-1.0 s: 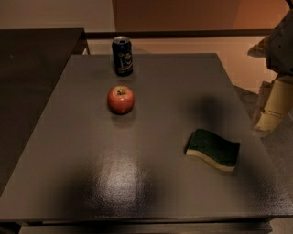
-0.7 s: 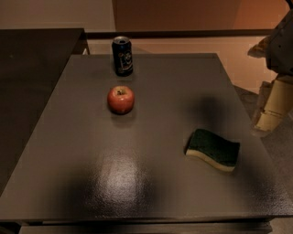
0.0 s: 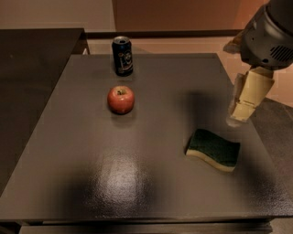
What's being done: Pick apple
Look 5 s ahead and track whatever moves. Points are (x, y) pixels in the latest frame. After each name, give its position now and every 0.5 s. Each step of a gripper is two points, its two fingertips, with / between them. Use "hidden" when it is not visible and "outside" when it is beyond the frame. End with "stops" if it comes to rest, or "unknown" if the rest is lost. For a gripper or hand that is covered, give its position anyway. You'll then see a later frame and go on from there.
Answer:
red apple: (121, 100) (121, 100) (121, 100) (121, 100) (121, 100) (121, 100) (121, 100) (121, 100) (121, 100) (122, 92) (124, 84)
robot gripper: (233, 122)/(225, 49) (206, 116)/(203, 49) (183, 116)/(185, 53) (163, 117)/(168, 57) (148, 117)/(154, 61) (137, 118)/(143, 64) (127, 120)/(135, 67) (124, 118)/(129, 72) (119, 110)/(123, 83) (121, 102)/(124, 75) (123, 93)/(125, 67)

